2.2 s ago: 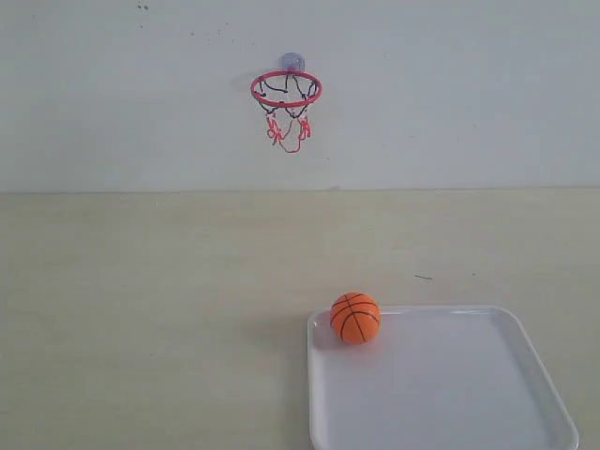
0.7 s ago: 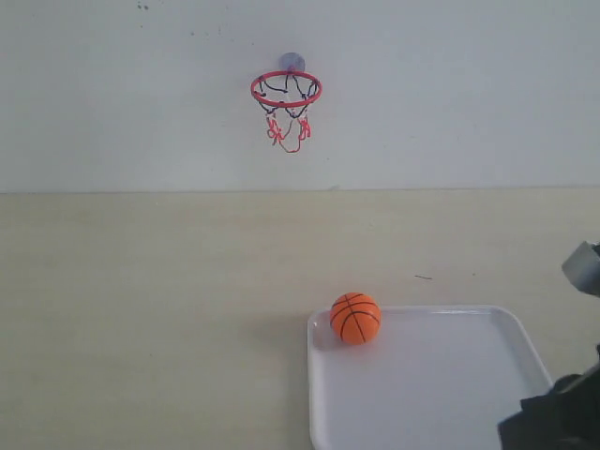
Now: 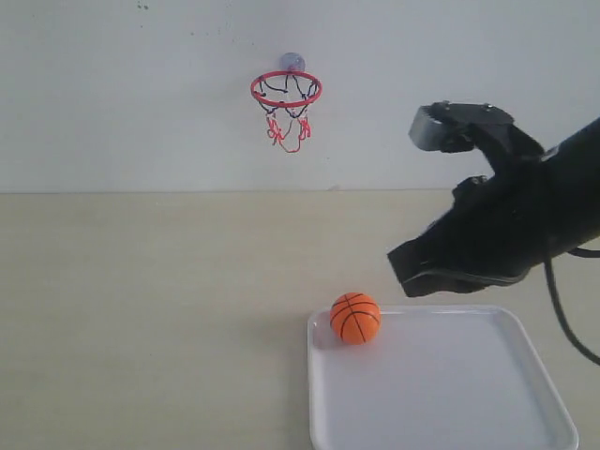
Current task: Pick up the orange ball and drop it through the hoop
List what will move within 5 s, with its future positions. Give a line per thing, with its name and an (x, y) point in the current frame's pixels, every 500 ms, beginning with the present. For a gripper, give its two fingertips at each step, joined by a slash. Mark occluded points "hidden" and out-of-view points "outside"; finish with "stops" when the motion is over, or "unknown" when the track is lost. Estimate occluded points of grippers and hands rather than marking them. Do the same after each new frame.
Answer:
small orange basketball: (355, 318) (355, 318) (355, 318) (355, 318) (355, 318) (355, 319) (353, 295) (342, 176) (338, 96) (316, 64) (306, 61)
robot's right gripper: (406, 283)/(407, 283) (335, 290)/(385, 280) (323, 301)/(380, 289) (323, 311)/(381, 301) (318, 306)/(373, 297) (322, 328)/(376, 320) (328, 325)/(371, 318) (309, 161)/(355, 161) (309, 94)/(350, 91) (292, 62)/(331, 60) (289, 53)/(327, 53)

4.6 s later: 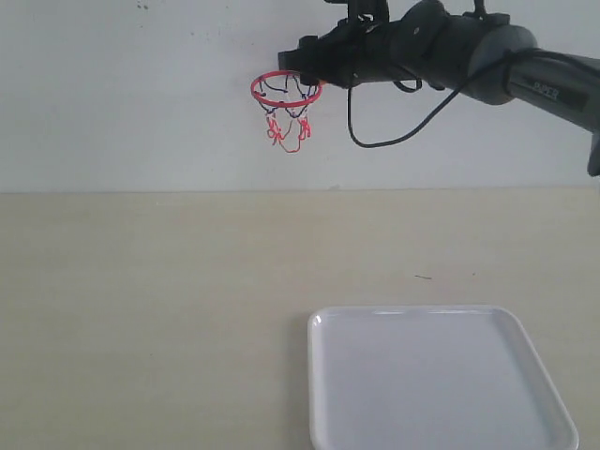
small orange basketball: (314, 65) (304, 60) (298, 53) (299, 51) (281, 88) (248, 156) (219, 190) (196, 217) (181, 246) (186, 274) (215, 297)
robot's right gripper: (291, 63)/(330, 61) (286, 53)/(325, 53) (277, 58)/(315, 59) (277, 57)/(316, 57) (276, 53)/(321, 54) (273, 52)/(324, 54) (357, 109)/(366, 110) (406, 190)/(406, 190) (409, 303)/(409, 303) (345, 440)/(345, 440) outside

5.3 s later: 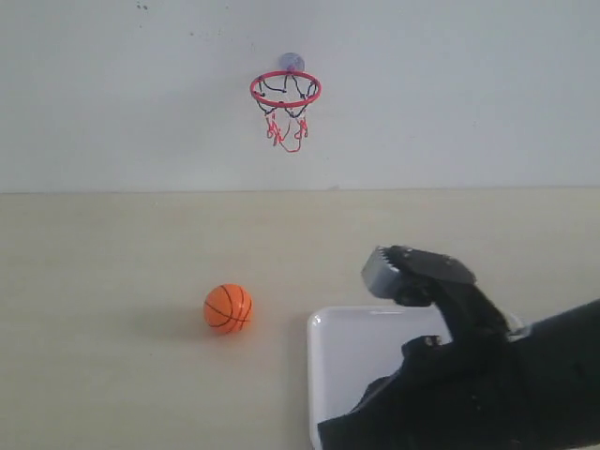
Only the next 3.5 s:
small orange basketball: (228, 308) (227, 314) (223, 303) (232, 293) (234, 292) (229, 291) (224, 290) (221, 290)
robot's right gripper: (330, 446)/(331, 445) (515, 385)/(515, 385) outside outside outside outside stops

